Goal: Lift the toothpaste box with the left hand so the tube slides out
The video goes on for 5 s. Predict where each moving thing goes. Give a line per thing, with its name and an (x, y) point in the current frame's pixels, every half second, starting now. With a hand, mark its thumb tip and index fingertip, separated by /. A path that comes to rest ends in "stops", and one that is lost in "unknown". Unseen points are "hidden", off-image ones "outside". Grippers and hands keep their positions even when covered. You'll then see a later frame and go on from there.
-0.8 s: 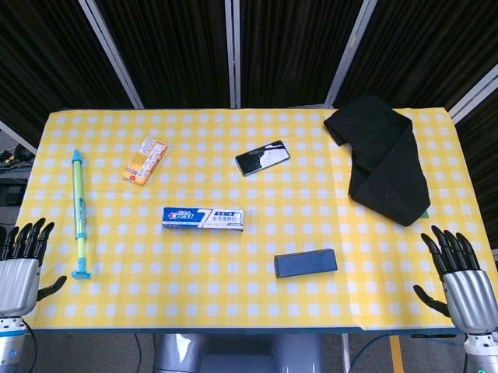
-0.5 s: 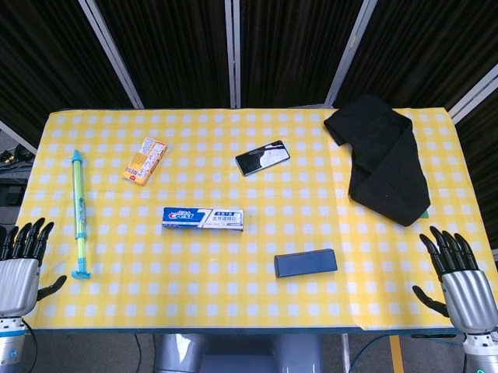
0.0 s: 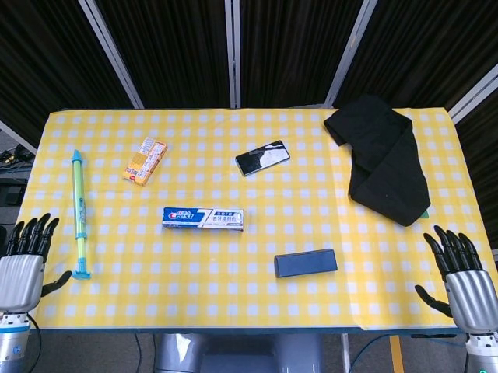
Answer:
blue and white toothpaste box: (203, 219) (203, 219) (203, 219) (203, 219) (203, 219) (202, 217) (194, 207) (168, 179) (157, 154) (154, 154) (185, 195)
toothpaste tube: hidden hidden hidden hidden hidden hidden hidden hidden (240, 182) (230, 168) (228, 164)
left robot hand: (70, 272)/(58, 219) (101, 249)/(100, 195) (132, 236)/(141, 189) (158, 234)/(171, 193) (174, 233)/(187, 198) (184, 229)/(196, 201) (175, 221)/(188, 192) (147, 191)/(167, 164) (135, 170)/(163, 145) (131, 169)/(158, 144) (148, 202)/(172, 167)
right robot hand: (416, 286)/(424, 234) (416, 285)/(425, 233) (419, 285)/(430, 231) (424, 283)/(439, 229) (428, 281)/(446, 226) (429, 279)/(448, 225) stops

